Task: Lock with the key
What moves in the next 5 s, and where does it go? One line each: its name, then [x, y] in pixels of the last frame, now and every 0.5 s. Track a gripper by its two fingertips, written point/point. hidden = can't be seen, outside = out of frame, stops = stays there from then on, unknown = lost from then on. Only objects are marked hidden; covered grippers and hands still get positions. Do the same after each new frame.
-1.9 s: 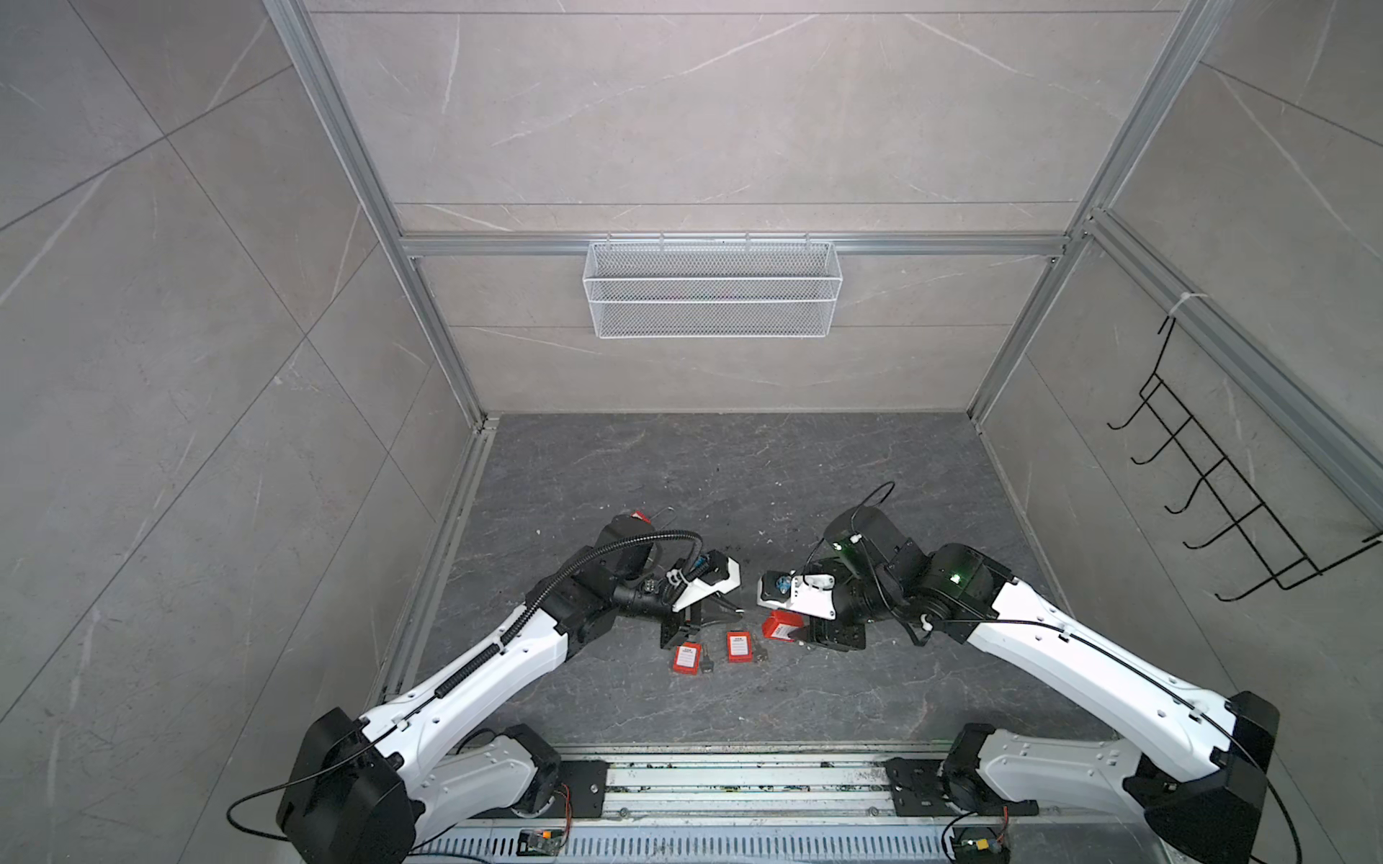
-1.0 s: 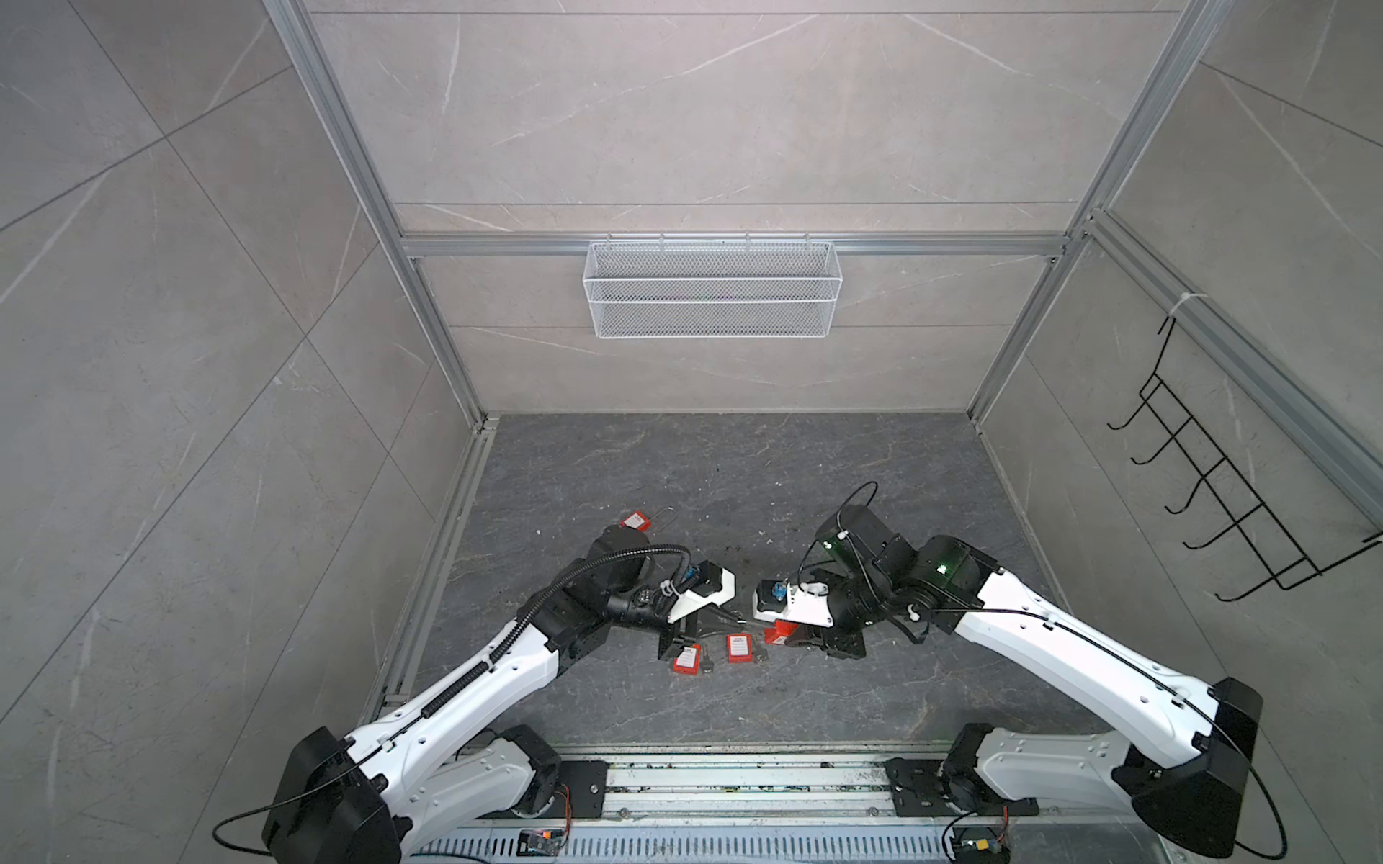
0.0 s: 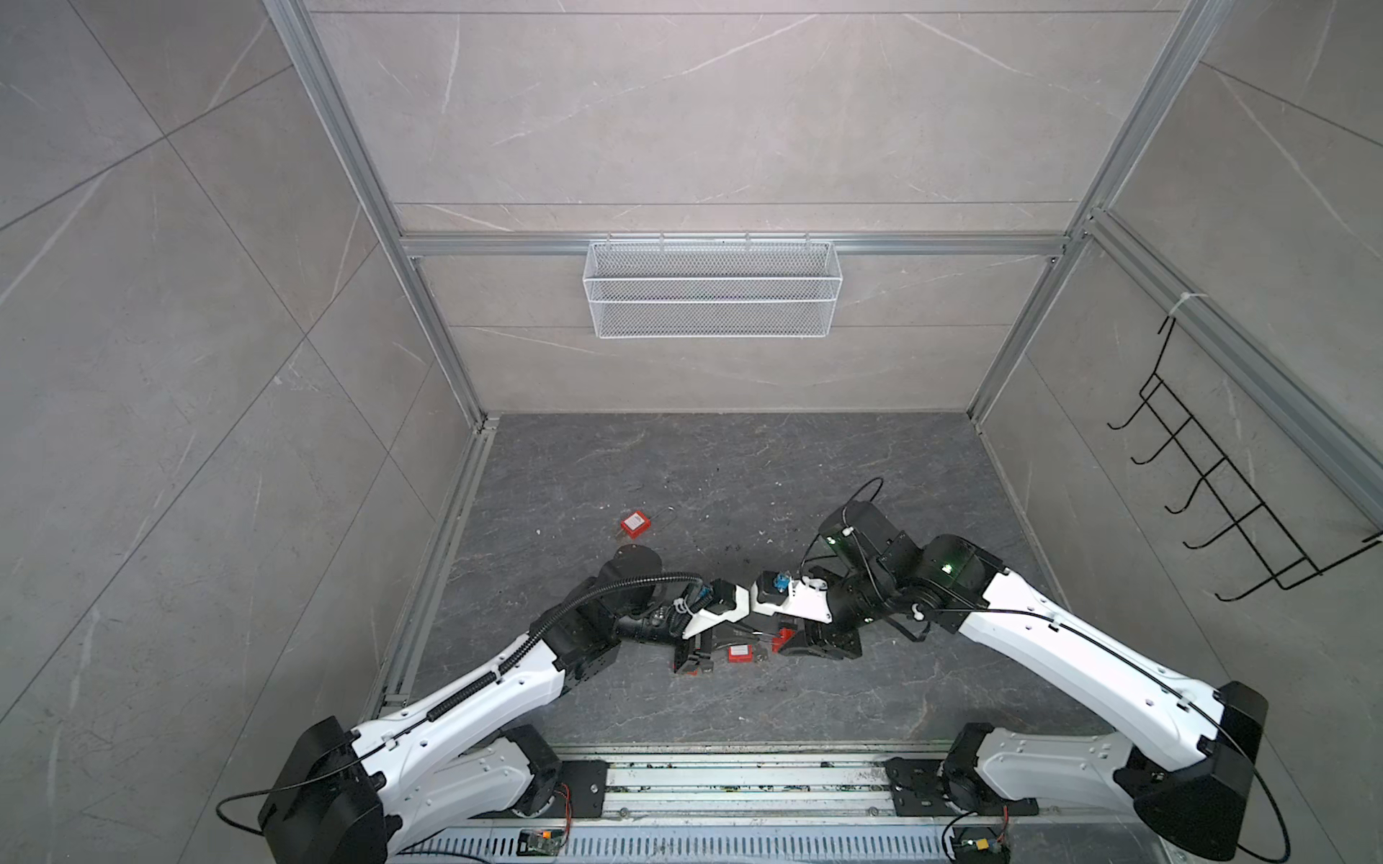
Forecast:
red padlock: [778, 637] [789, 637] [791, 636] [789, 629] [787, 638] [789, 639] [791, 637] [791, 641] [765, 614] [766, 592] [778, 600]
robot's left gripper: [755, 635]/[755, 637] [755, 632]/[755, 634] [755, 633]/[755, 635] [755, 631]/[755, 632] [755, 635]/[755, 637] [755, 638]/[755, 639] [757, 637]/[757, 638] [759, 635]/[759, 636] [731, 609]/[731, 611] [742, 577]/[742, 578] [764, 580]/[764, 581]
robot's right gripper: [782, 652]/[780, 619] [817, 658]/[815, 623] [819, 659]/[818, 633] [813, 640]/[813, 623] [827, 657]/[825, 634] [818, 652]/[816, 642] [818, 647]/[817, 639] [816, 653]/[816, 651] [831, 654]/[831, 653] [824, 603]/[824, 602] [829, 595]/[830, 594]

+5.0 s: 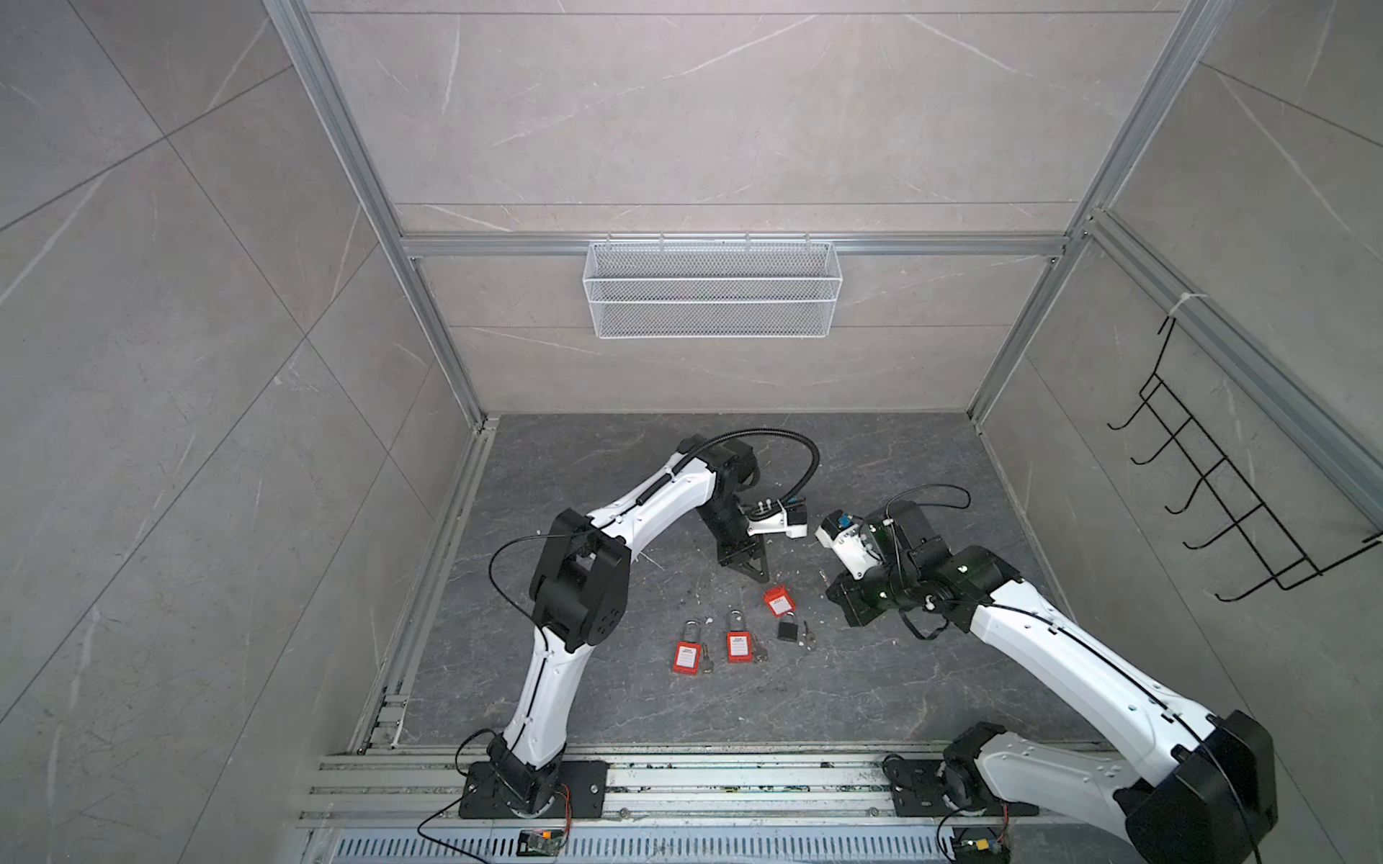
robot's left gripper: [764, 578]/[764, 580] [764, 581]/[764, 581] [768, 574]/[769, 576] [769, 558]/[772, 565] [752, 516]/[758, 527] [669, 510]/[684, 519] [602, 551]/[639, 561] [592, 564]/[633, 572] [567, 583]/[619, 586] [553, 594]/[606, 586] [561, 595]/[611, 585]
robot's right gripper: [829, 595]/[830, 594] [826, 604]/[827, 603] [819, 613]/[820, 612] [812, 611]/[813, 611] [810, 609]/[811, 608] [797, 590]/[798, 590] [790, 600]/[791, 600] [787, 604]/[788, 604] [784, 595]/[793, 596] [791, 570]/[818, 572] [763, 558]/[817, 559]

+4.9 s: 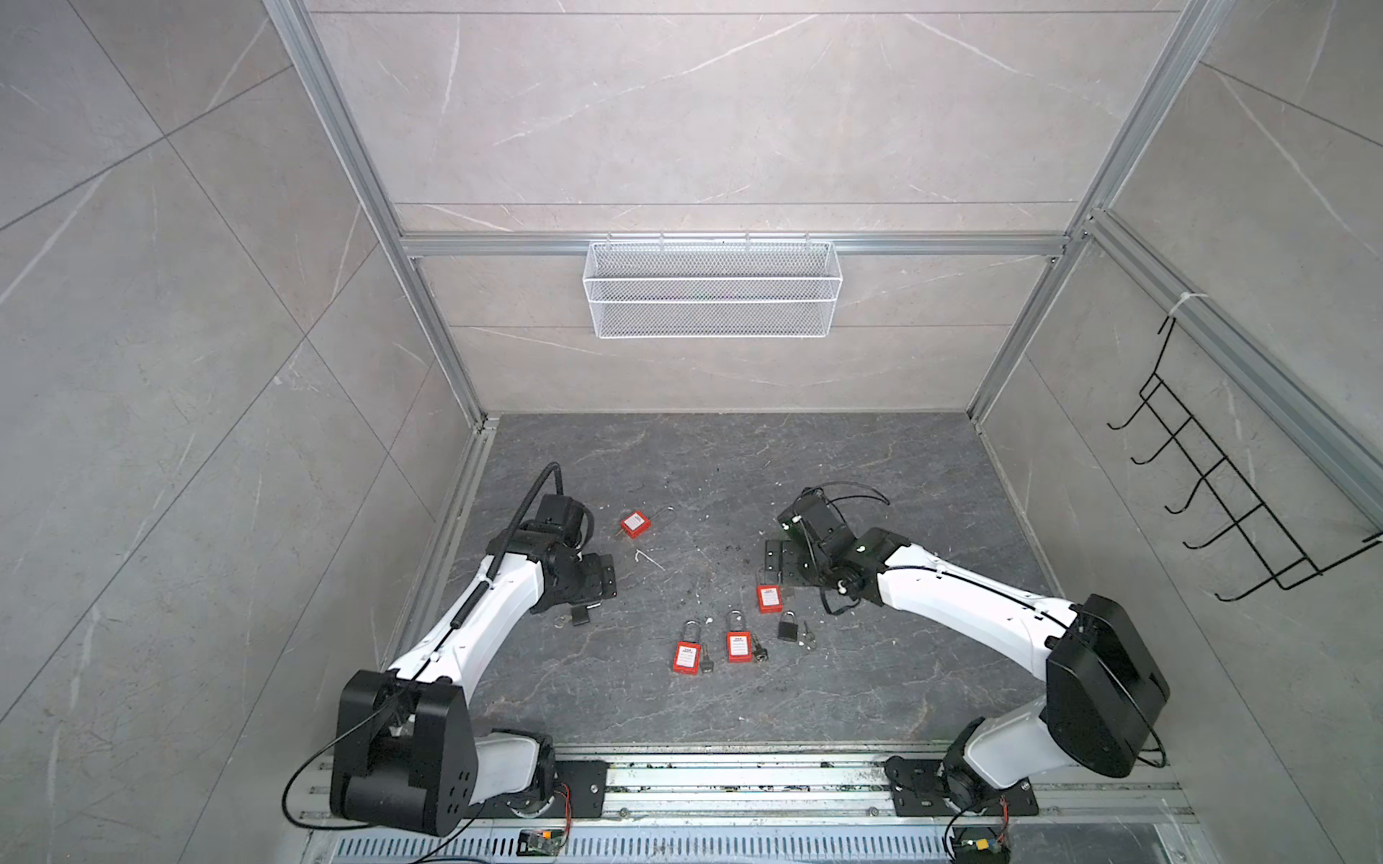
robot's left gripper: [559, 598]/[609, 587] [573, 596]/[621, 588] [573, 605]/[621, 596] [572, 629]/[620, 614] [574, 632]/[621, 611] [566, 612]/[614, 594] [572, 617]/[617, 602] [595, 606]/[638, 597] [612, 612]/[656, 603] [583, 601]/[629, 595] [593, 616]/[627, 612]
robot's right gripper: [770, 560]/[823, 561] [759, 557]/[812, 561] [757, 557]/[810, 562] [754, 557]/[807, 562] [740, 559]/[787, 559] [732, 563]/[777, 561] stops

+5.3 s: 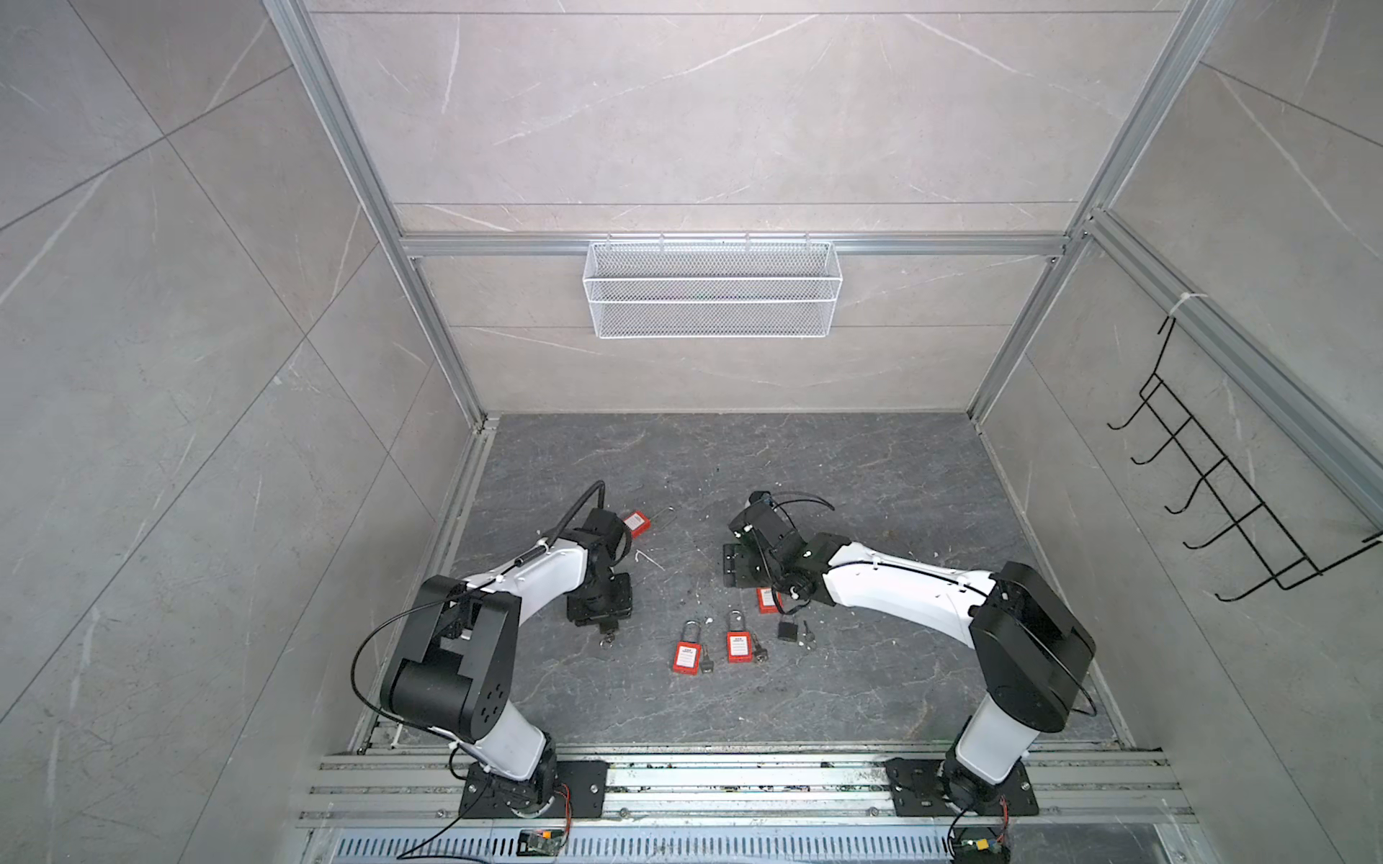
small black padlock: [607, 626] [629, 629] [633, 626] [633, 626] [633, 626] [633, 626] [633, 626] [636, 625] [638, 623] [641, 622] [657, 624]
robot's left gripper: [600, 621]/[625, 616] [619, 625]/[637, 618] [617, 613]/[644, 597] [543, 586]/[571, 560] [545, 603]/[572, 574] stops
robot's right gripper: [726, 562]/[766, 560] [725, 562]/[765, 560] [706, 567]/[745, 562] [638, 620]/[670, 603] [624, 637]/[654, 616] [634, 634]/[662, 615] [634, 629]/[660, 608] [628, 628]/[654, 608] [632, 626]/[655, 606] [637, 624]/[650, 610] [645, 626]/[656, 612]

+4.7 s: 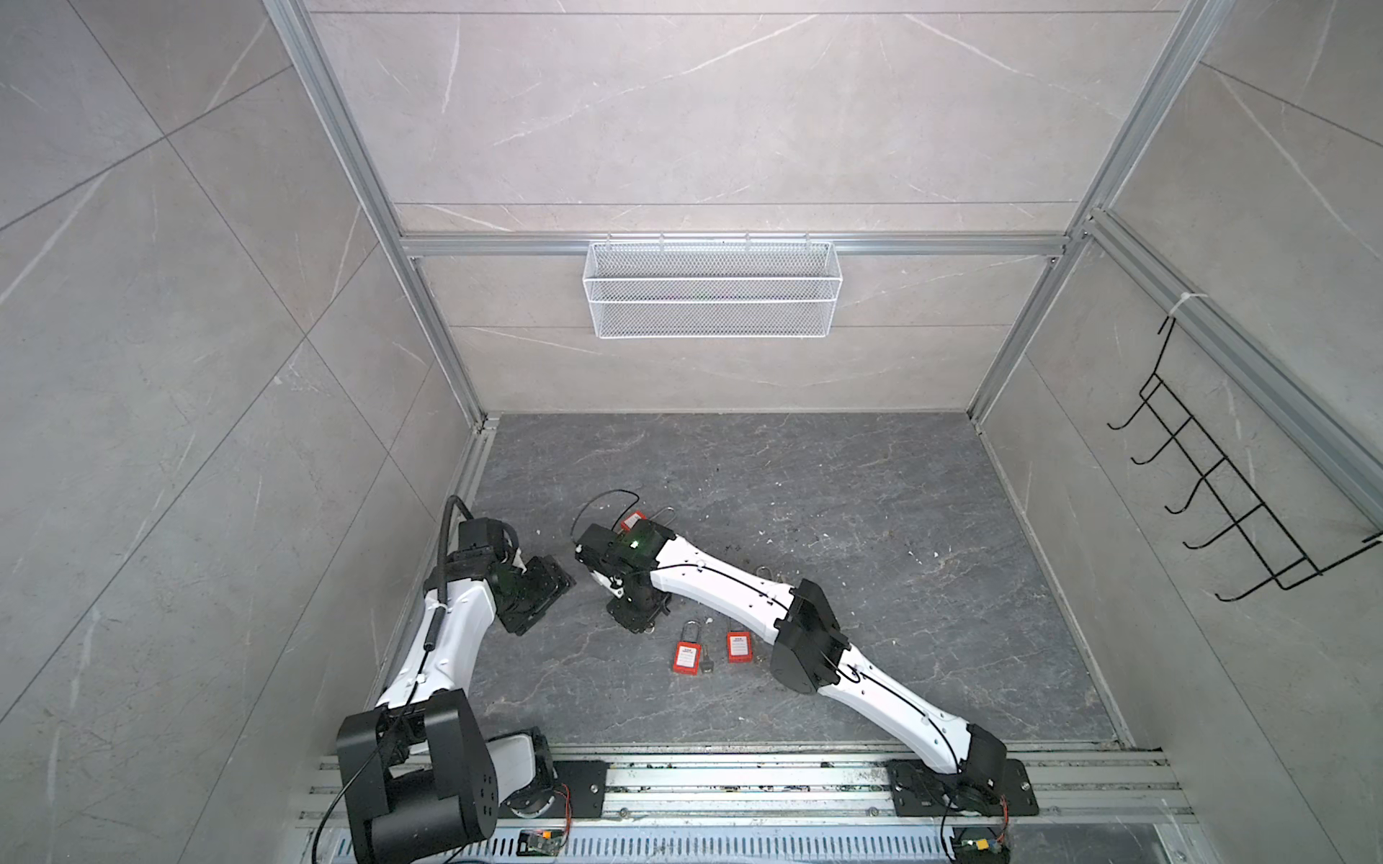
small black padlock: [642, 622] [670, 626] [678, 626] [676, 624] [677, 623] [690, 612] [703, 600] [711, 590] [711, 590] [711, 590] [718, 599]
robot's left gripper: [544, 611]/[573, 583] [544, 611]/[573, 583] [545, 613]/[574, 586] [546, 613]/[574, 586] [550, 612]/[576, 587] [593, 580]/[615, 570] [662, 583]/[682, 599] [679, 579]/[694, 592] [692, 588]/[698, 593] [701, 591]/[702, 592] [703, 586]/[704, 587]
robot's right gripper: [637, 624]/[649, 611] [665, 629]/[675, 615] [672, 629]/[685, 609] [669, 627]/[681, 608] [670, 625]/[679, 611] [697, 583]/[704, 567] [716, 595]/[721, 577] [717, 596]/[722, 578] [717, 594]/[722, 576] [717, 597]/[722, 574] [740, 611]/[744, 578]

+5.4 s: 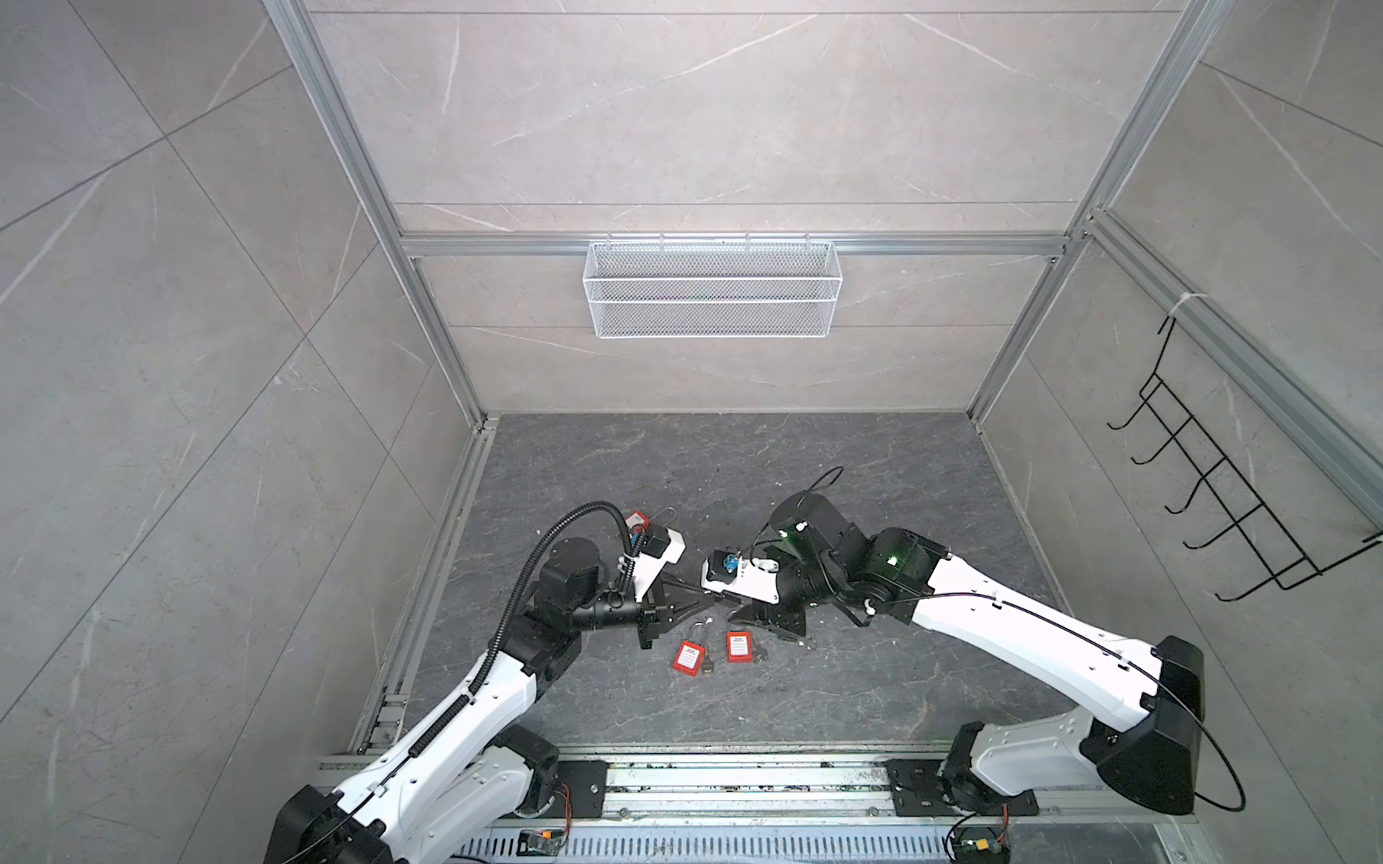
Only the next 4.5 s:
robot's left gripper: [712, 598]/[712, 599] [714, 603]/[714, 605] [709, 598]/[713, 614] [711, 611]/[713, 620] [714, 621]/[715, 623] [724, 633]/[724, 635] [732, 634]/[732, 636] [738, 629]/[739, 631] [731, 627]/[732, 629] [721, 623]/[722, 625]
robot's right gripper: [732, 621]/[733, 594] [725, 615]/[725, 606] [728, 625]/[728, 617] [730, 628]/[730, 619] [734, 637]/[733, 628] [737, 646]/[736, 638] [742, 644]/[741, 635] [745, 638]/[744, 630] [742, 638]/[741, 629] [760, 644]/[760, 624]

